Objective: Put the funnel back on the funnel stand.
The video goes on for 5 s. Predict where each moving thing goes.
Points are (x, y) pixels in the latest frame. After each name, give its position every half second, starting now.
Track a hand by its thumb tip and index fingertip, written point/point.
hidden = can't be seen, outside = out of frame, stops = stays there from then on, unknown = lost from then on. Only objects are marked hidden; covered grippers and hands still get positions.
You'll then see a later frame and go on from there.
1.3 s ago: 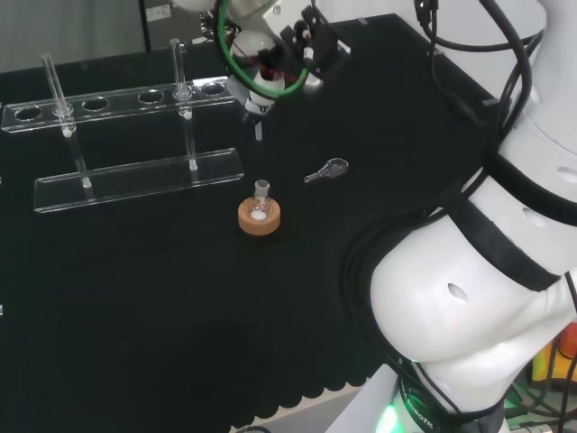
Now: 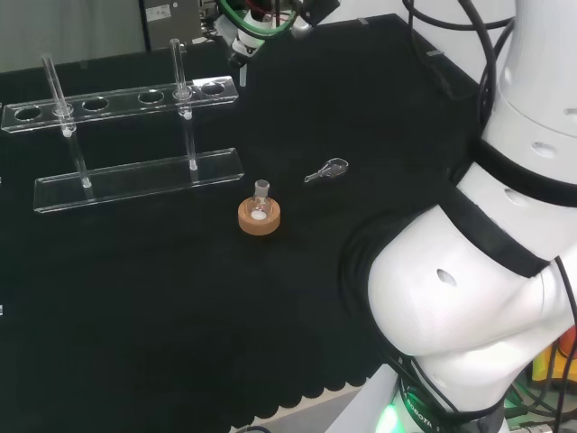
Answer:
translucent plastic funnel: (239, 44) (227, 34) (221, 36) (218, 41) (216, 47) (214, 52) (214, 60) (215, 70) (214, 76) (212, 79) (211, 82)
white and black robot hand: (235, 62)/(234, 42) (223, 52)/(222, 32) (216, 53)/(215, 33) (213, 58)/(212, 38) (211, 64)/(210, 43) (210, 69)/(208, 49) (209, 79)/(207, 56) (210, 80)/(206, 57) (213, 75)/(208, 52) (215, 70)/(211, 46) (217, 66)/(214, 41)

